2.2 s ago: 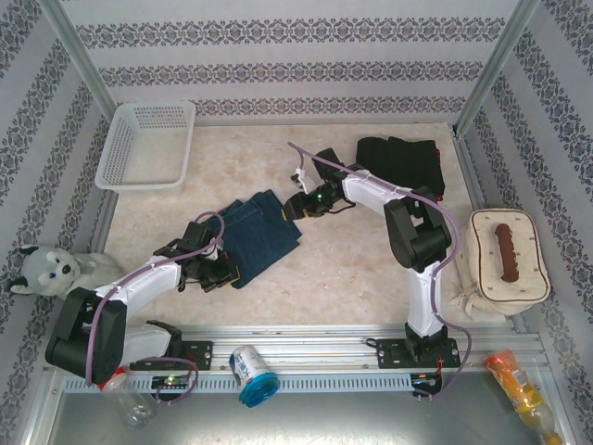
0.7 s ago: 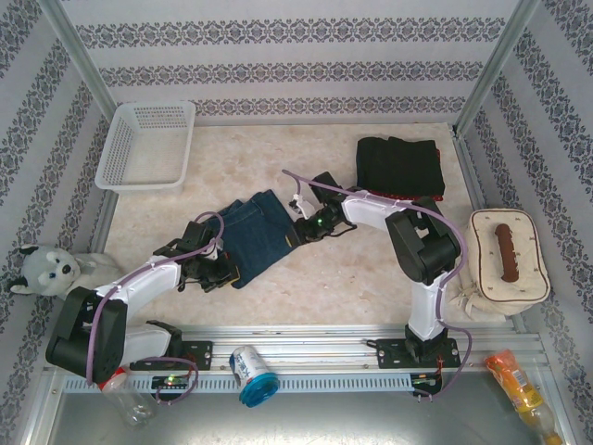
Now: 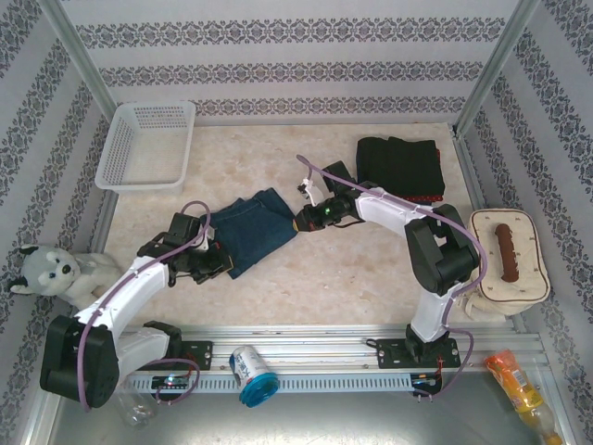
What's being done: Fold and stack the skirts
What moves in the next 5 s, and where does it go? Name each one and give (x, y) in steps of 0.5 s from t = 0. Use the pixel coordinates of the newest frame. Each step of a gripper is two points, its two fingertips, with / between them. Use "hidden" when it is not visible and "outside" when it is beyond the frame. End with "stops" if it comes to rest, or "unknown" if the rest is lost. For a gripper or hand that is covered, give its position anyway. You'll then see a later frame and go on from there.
folded blue denim skirt: (249, 232) (247, 231) (245, 242) (245, 242) (246, 242) (245, 242) (244, 243) (246, 242) (259, 240) stops
robot's left gripper: (230, 266)/(230, 266) (224, 261)/(224, 261) (204, 286)/(220, 276) (222, 236)/(229, 229) (218, 241)/(226, 232) (219, 240)/(228, 231) (221, 240)/(229, 231) (222, 238)/(230, 229) (234, 232)/(244, 224) (225, 221)/(243, 208) (221, 238)/(230, 233)
robot's right gripper: (296, 226)/(296, 226) (301, 219)/(301, 219) (292, 216)/(296, 215) (251, 220)/(251, 220) (261, 218)/(282, 219) (265, 222)/(289, 225) (253, 233)/(273, 237) (258, 234)/(270, 238) (280, 237)/(281, 237) (289, 216)/(298, 218) (278, 218)/(281, 218)

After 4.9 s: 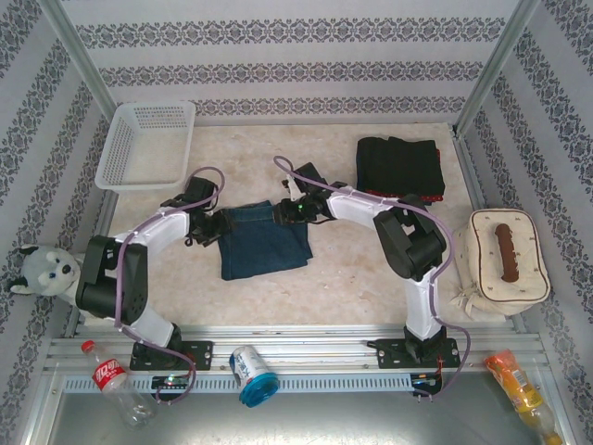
folded blue denim skirt: (263, 240) (261, 239) (259, 237) (258, 236) (258, 236) (258, 236) (257, 236) (257, 235) (271, 223) (306, 195) (337, 171)
robot's left gripper: (218, 237)/(231, 230) (219, 235)/(222, 233) (203, 228)/(217, 219) (234, 236)/(255, 216) (228, 241)/(250, 222) (228, 240)/(250, 221) (228, 240)/(249, 221) (228, 240)/(249, 220) (214, 241)/(235, 221) stops
robot's right gripper: (277, 218)/(286, 218) (268, 211)/(268, 211) (268, 210)/(291, 211) (304, 209)/(334, 208) (286, 220)/(312, 226) (275, 228)/(295, 235) (276, 226)/(285, 233) (277, 232)/(277, 232) (291, 218)/(292, 218) (328, 176)/(329, 176) (350, 145)/(351, 145)

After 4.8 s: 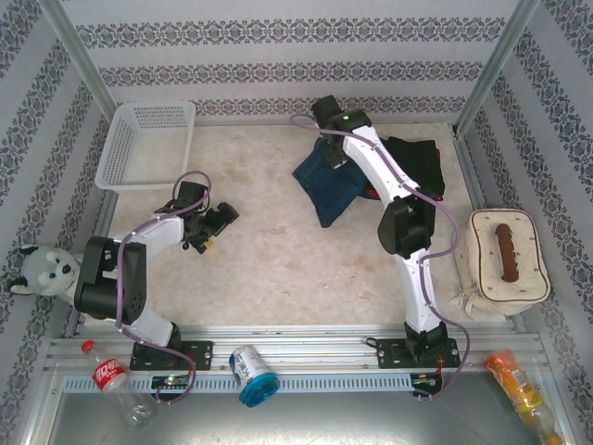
folded blue denim skirt: (331, 180) (345, 158) (359, 148) (363, 143) (382, 146) (397, 155) (402, 152) (403, 160) stops
robot's right gripper: (346, 158)/(347, 157) (353, 133)/(353, 133) (363, 124)/(363, 124) (365, 121)/(365, 121) (397, 128)/(398, 128) (418, 148)/(418, 148) (426, 141)/(447, 141) (430, 143)/(457, 156) (400, 162)/(425, 168) (395, 156)/(426, 158) (380, 171)/(409, 173)

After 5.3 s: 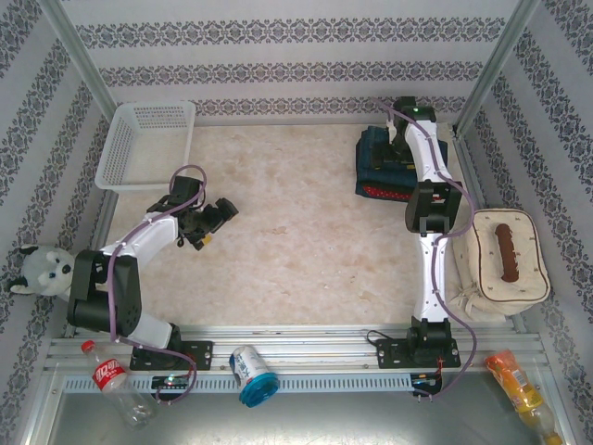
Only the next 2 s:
robot's left gripper: (211, 237)/(233, 216) (208, 235)/(231, 214) (156, 227)/(183, 206) (124, 250)/(155, 231) (147, 234)/(179, 224)
robot's right gripper: (379, 168)/(408, 168) (380, 160)/(409, 158) (398, 161)/(433, 165) (398, 210)/(430, 217) (383, 205)/(414, 206)

